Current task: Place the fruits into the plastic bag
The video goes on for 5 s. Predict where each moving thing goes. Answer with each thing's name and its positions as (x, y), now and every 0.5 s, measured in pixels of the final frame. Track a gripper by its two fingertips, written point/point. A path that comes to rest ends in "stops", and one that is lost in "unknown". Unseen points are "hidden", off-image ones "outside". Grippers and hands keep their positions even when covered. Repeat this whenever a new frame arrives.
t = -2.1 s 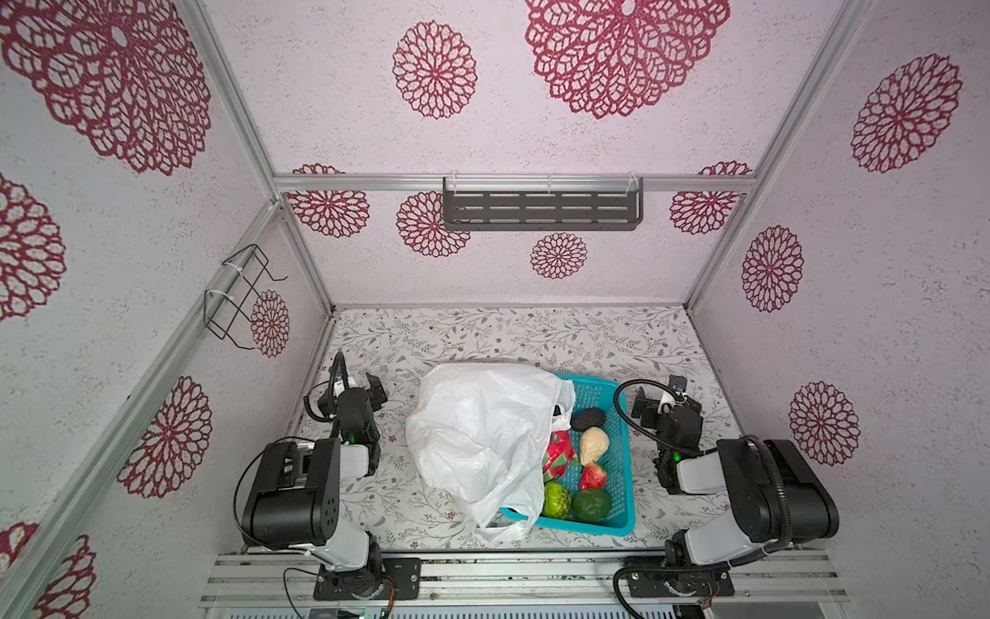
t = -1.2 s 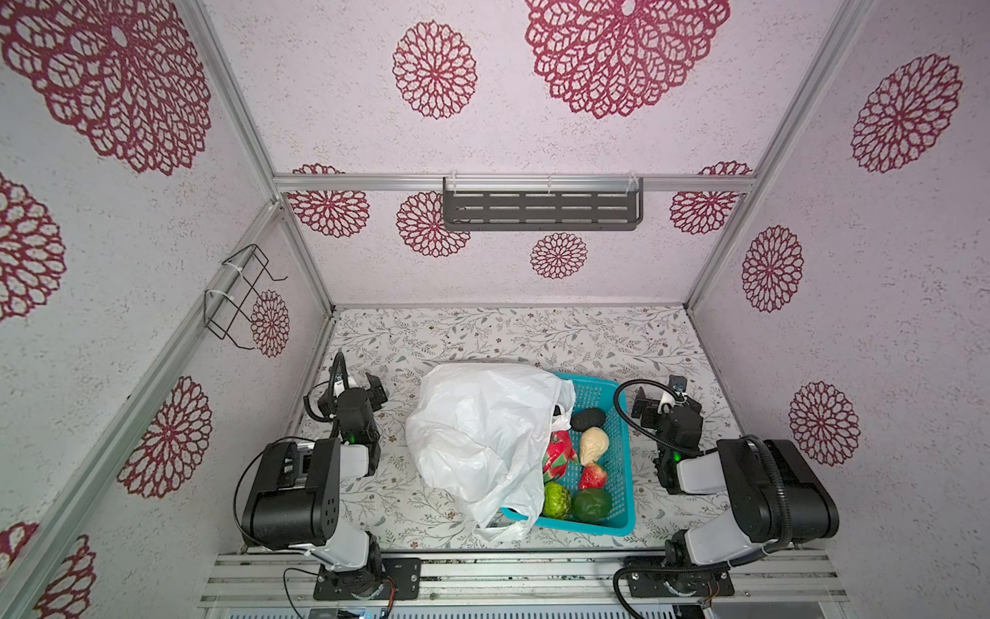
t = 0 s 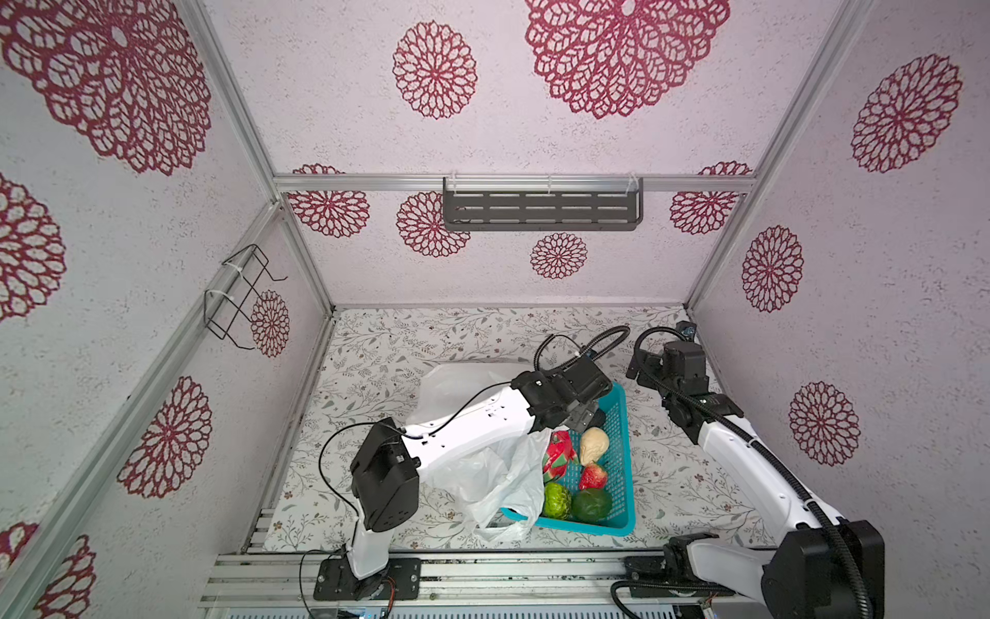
white plastic bag: (484, 439) (486, 439) (481, 439) (476, 425) (470, 393) (467, 385) (465, 382) (463, 383) (472, 380) (482, 375) (486, 369)
robot's left gripper: (542, 383)/(579, 405) (532, 394)/(560, 414) (532, 405)/(546, 414) (500, 363)/(501, 363) (474, 332)/(475, 332) (472, 323)/(473, 323) (468, 314)/(469, 314) (468, 314)/(469, 314) (464, 322)/(465, 321) (442, 342)/(477, 332) (458, 377)/(500, 379)
robot's right gripper: (637, 355)/(678, 367) (633, 357)/(674, 368) (630, 358)/(671, 369) (608, 361)/(644, 368) (536, 371)/(563, 365) (490, 369)/(511, 354) (488, 375)/(509, 358) (466, 378)/(486, 361) (467, 362)/(468, 361) (494, 349)/(494, 348) (492, 339)/(493, 339)

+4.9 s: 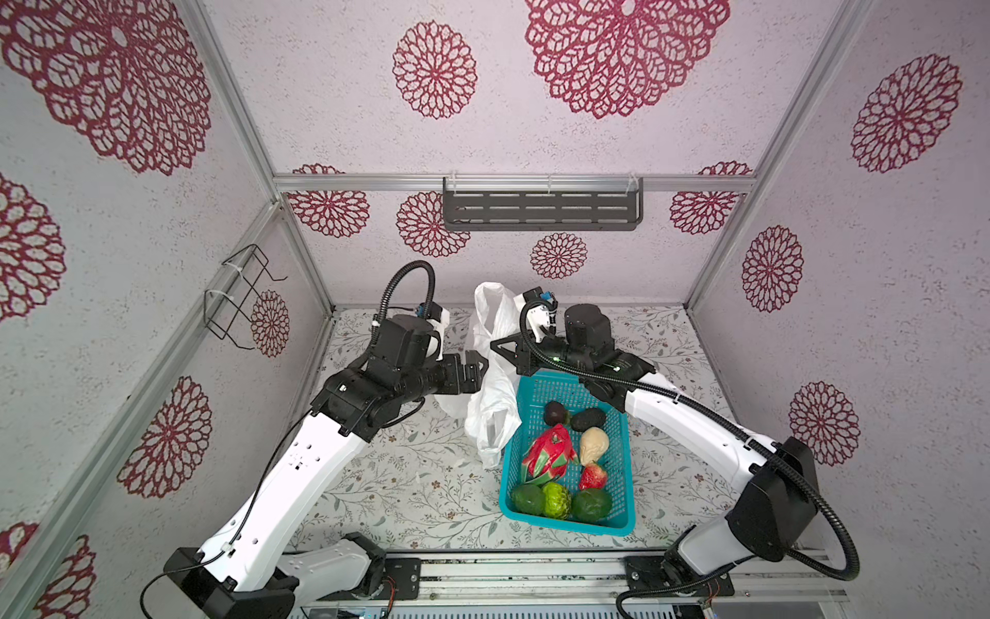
white plastic bag: (484, 370) (490, 367) (490, 364) (495, 366) (497, 365) (500, 368) (503, 367) (506, 357) stops
robot's left gripper: (447, 366)/(488, 365) (464, 374)/(507, 378) (473, 357)/(475, 356) (480, 350)/(481, 350) (477, 350)/(478, 350) (446, 376)/(447, 376) (452, 392)/(453, 391) (467, 371)/(468, 370) stops
robot's right gripper: (492, 344)/(493, 343) (492, 340)/(493, 340) (496, 342)/(496, 342) (499, 335)/(500, 335) (521, 333)/(522, 333) (554, 326)/(555, 326) (564, 333)/(584, 337) (573, 369)/(603, 370) (540, 447)/(573, 437) (534, 452)/(567, 440) (527, 452)/(559, 439)

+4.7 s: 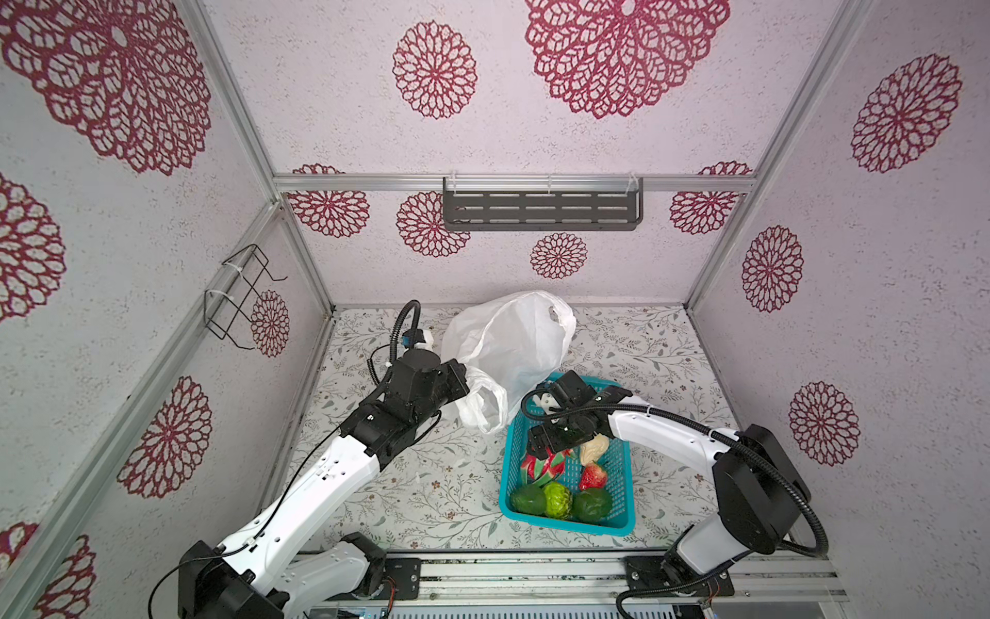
red dragon fruit: (546, 455) (544, 453) (543, 452) (542, 451) (540, 449) (539, 440) (540, 431) (543, 417) (532, 387) (510, 353) (503, 351)
bumpy light green custard apple: (555, 500) (555, 499) (555, 498) (555, 498) (555, 498) (561, 488) stops
robot's right gripper: (530, 452)/(562, 439) (527, 450)/(558, 438) (548, 418)/(559, 415) (535, 462)/(563, 452) (529, 453)/(560, 449) (533, 438)/(567, 433) (528, 441)/(555, 435) (533, 429)/(560, 422) (523, 397)/(547, 388) (498, 361)/(523, 358) (482, 356)/(507, 354)

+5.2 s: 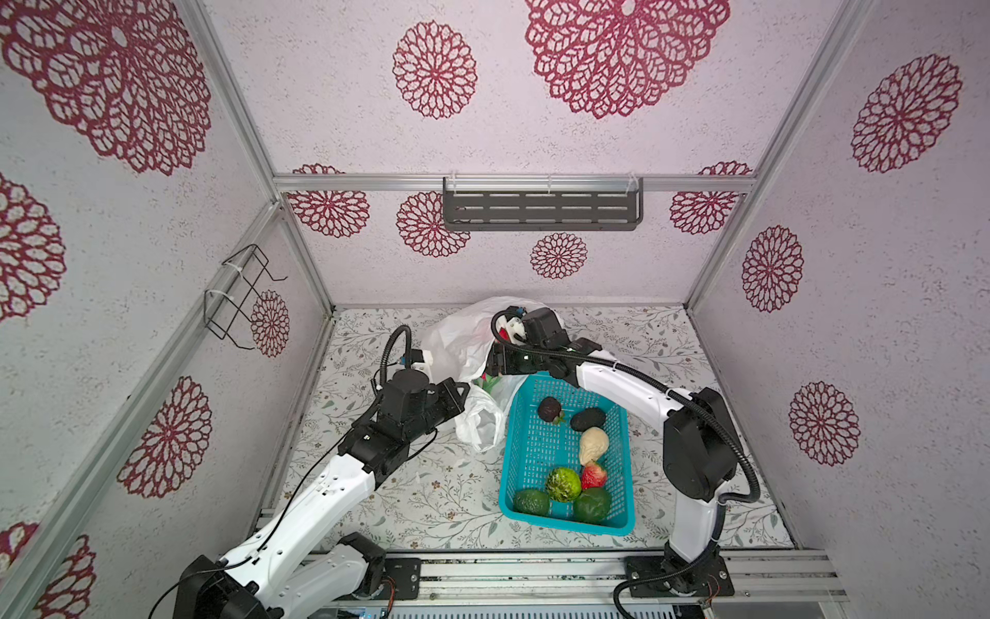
white plastic bag: (484, 362) (472, 371) (466, 379) (457, 385) (456, 382) (486, 367) (515, 351) (539, 370) (537, 381) (506, 380) (480, 384)
red dragon fruit: (501, 353) (505, 358) (512, 354) (487, 367) (489, 351) (518, 337) (548, 322) (534, 348) (508, 370) (482, 383) (471, 395)
robot's left gripper: (467, 387)/(468, 386) (459, 381)/(460, 380) (458, 385)/(459, 385) (461, 391)/(461, 390) (464, 329)/(465, 329) (517, 334)/(517, 334) (529, 317)/(529, 317) (517, 354)/(518, 354) (487, 371)/(487, 371) (452, 394)/(453, 394) (426, 402)/(426, 401)
robot's right gripper: (475, 362)/(500, 361) (485, 368)/(514, 367) (498, 363)/(527, 359) (466, 377)/(489, 374) (460, 361)/(481, 359) (495, 341)/(518, 336) (523, 335)/(548, 328) (518, 359)/(544, 351) (485, 394)/(511, 383) (464, 403)/(489, 392) (461, 408)/(488, 397)

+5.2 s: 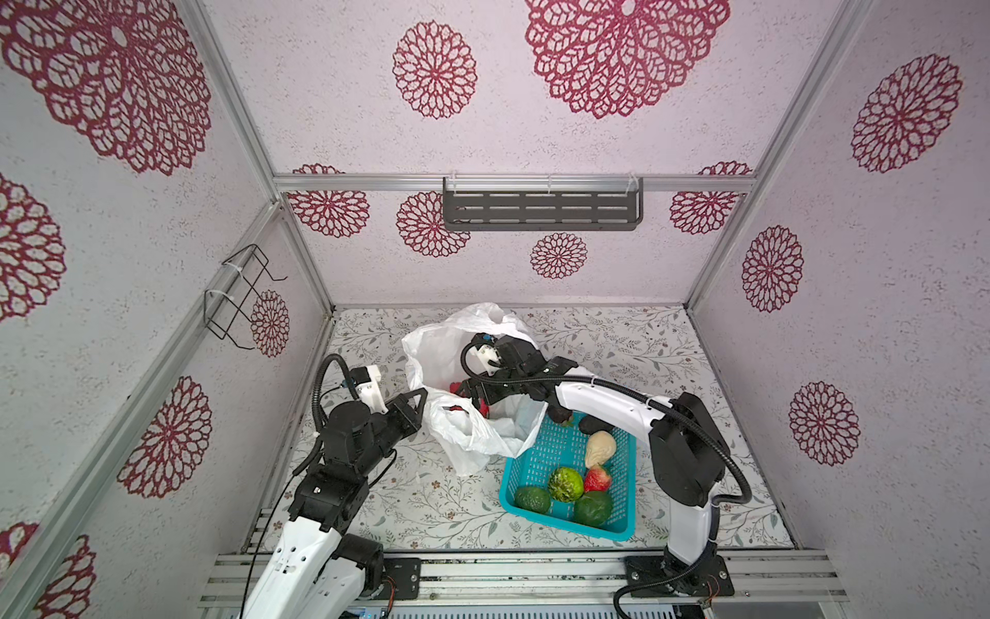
dark purple mangosteen: (560, 412) (560, 412) (560, 412) (560, 412) (560, 412) (560, 409) (560, 392) (504, 353) (491, 405) (488, 419) (489, 426)
robot's left gripper: (424, 392)/(425, 391) (412, 381)/(413, 381) (407, 383)/(408, 383) (410, 381)/(411, 380) (412, 379)/(413, 379) (412, 380)/(413, 379) (415, 379)/(416, 379) (417, 379)/(418, 378) (416, 381)/(417, 381) (403, 378)/(404, 378) (405, 375)/(406, 374)
robot's right gripper: (456, 395)/(484, 382) (451, 385)/(473, 367) (471, 385)/(492, 358) (589, 332)/(629, 336) (555, 405)/(586, 408) (547, 408)/(569, 410) (554, 388)/(571, 389) (495, 356)/(507, 342) (478, 416)/(489, 404) (481, 423)/(494, 411) (479, 415)/(503, 395)

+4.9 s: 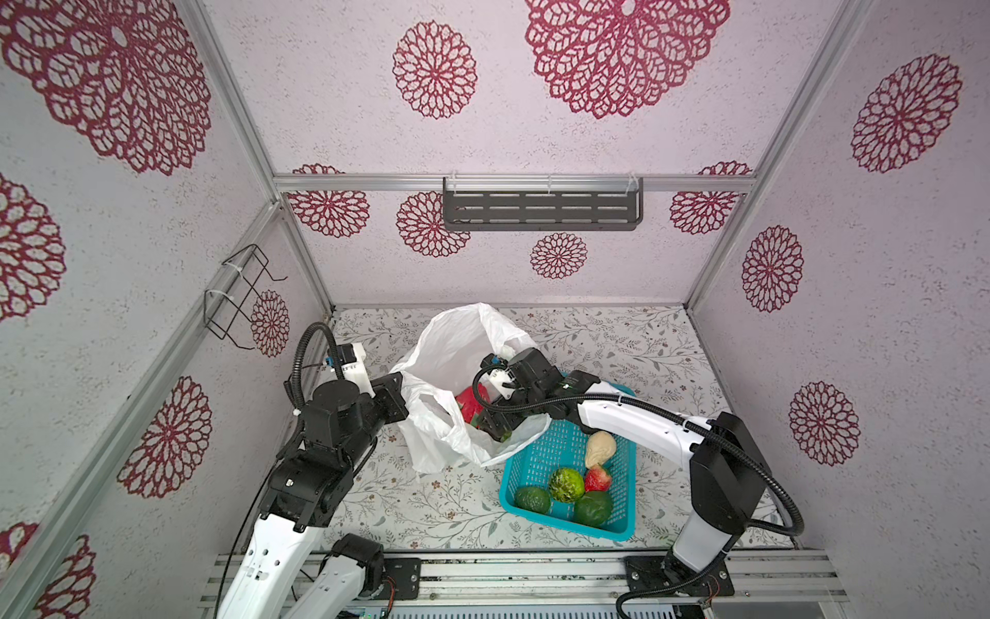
bumpy light green custard apple: (566, 484) (566, 484) (566, 484) (566, 484) (562, 474) (534, 400) (499, 413) stops
robot's left gripper: (400, 375)/(401, 375) (416, 374)/(417, 373) stops
robot's right gripper: (479, 420)/(502, 401) (480, 397)/(501, 371) (545, 419)/(576, 397) (556, 491)/(586, 472) (553, 486)/(574, 472) (527, 397)/(546, 378) (482, 427)/(497, 411) (494, 416)/(515, 402) (493, 419)/(522, 400) (490, 406)/(515, 382) (560, 356)/(599, 350)

